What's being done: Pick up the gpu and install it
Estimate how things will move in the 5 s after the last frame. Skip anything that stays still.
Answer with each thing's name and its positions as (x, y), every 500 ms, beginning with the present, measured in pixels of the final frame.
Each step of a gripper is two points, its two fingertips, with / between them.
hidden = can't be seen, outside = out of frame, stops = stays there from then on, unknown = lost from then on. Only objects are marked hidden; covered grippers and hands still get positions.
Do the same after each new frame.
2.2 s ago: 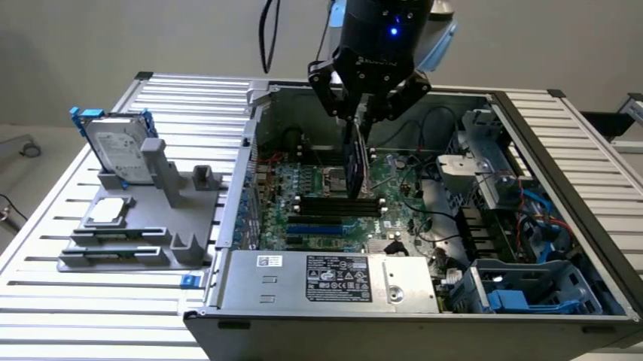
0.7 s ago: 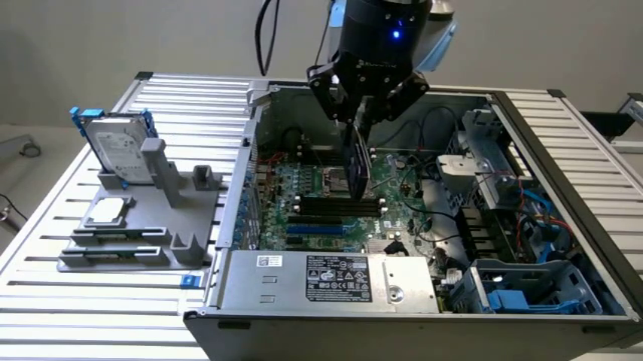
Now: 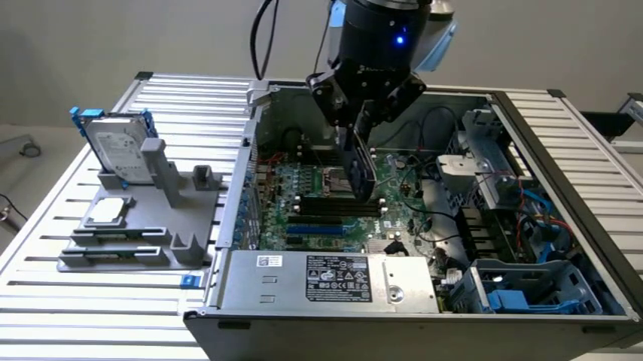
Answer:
gripper: (357, 142)/(344, 144) (356, 144)/(344, 146) (355, 145)/(344, 148) (355, 147)/(344, 151) (354, 149)/(344, 153) (353, 150)/(344, 154) (354, 148)/(345, 153) (354, 148)/(346, 154) (354, 150)/(347, 156) stops

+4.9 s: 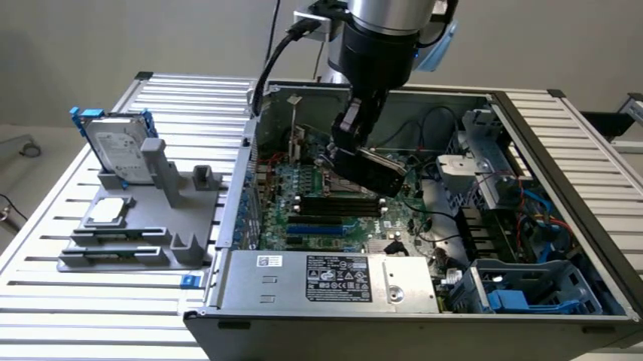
black graphics card: (349, 160) (348, 163) (348, 165) (348, 168) (347, 170) (345, 173) (340, 178) (334, 184) (331, 190) (328, 196) (327, 197)
gripper: (353, 153)/(348, 160) (352, 155)/(348, 163) (351, 159)/(349, 167) (350, 162)/(349, 170) (349, 165)/(349, 173) (349, 168)/(349, 177) (343, 172)/(343, 181) (337, 176)/(337, 184) (334, 182)/(335, 191) (330, 186)/(331, 196) (330, 188)/(331, 197)

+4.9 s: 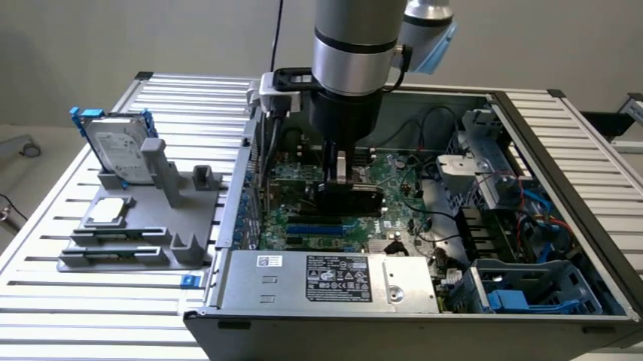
black graphics card: (327, 197) (325, 198) (322, 200) (320, 202) (318, 204) (316, 206) (315, 206) stops
gripper: (330, 188)/(331, 197) (329, 189)/(330, 198) (326, 193)/(327, 202) (324, 195)/(325, 204) (323, 196)/(324, 206) (322, 198)/(322, 207) (321, 199)/(322, 208) stops

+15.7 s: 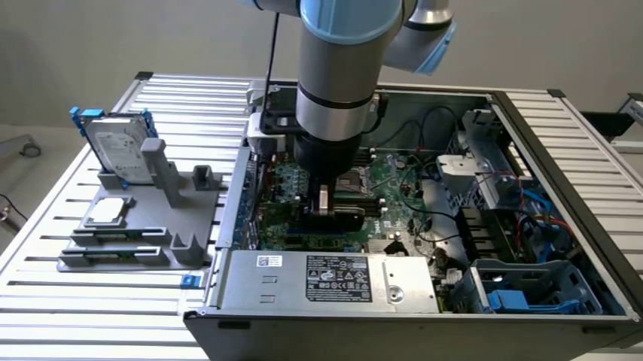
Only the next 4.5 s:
gripper: (315, 210)/(316, 219) (315, 210)/(316, 219) (315, 210)/(316, 220) (315, 209)/(315, 221) (314, 206)/(315, 223) (314, 202)/(315, 219) (314, 195)/(315, 213) (314, 190)/(314, 207) (314, 196)/(314, 201) (314, 198)/(314, 198)

